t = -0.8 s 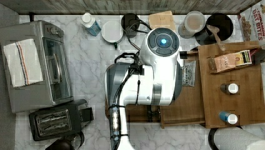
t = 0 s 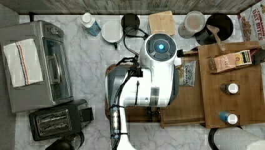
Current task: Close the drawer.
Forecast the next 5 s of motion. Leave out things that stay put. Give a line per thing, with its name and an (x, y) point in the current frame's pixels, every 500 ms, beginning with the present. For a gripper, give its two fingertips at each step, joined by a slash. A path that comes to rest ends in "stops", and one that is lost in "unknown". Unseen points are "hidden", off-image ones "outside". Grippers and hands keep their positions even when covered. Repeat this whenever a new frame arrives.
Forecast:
wooden drawer with black handle: (181, 89) (181, 89) (181, 89) (181, 89) (181, 89) (182, 89) (186, 88) (200, 87) (219, 86) (221, 86) (222, 85)
gray bag of chips: (178, 74) (178, 74) (178, 74) (178, 74) (178, 74) (179, 74) (183, 74) (197, 72) hidden hidden hidden
robot gripper: (156, 63)/(156, 73) (138, 75)/(141, 80) (131, 85)/(133, 88) (130, 90)/(133, 92) (135, 91)/(137, 93) (142, 91)/(144, 93) (150, 90)/(152, 93) (165, 91)/(167, 93) (184, 92)/(186, 94) (186, 90)/(189, 92) (187, 89)/(190, 91)

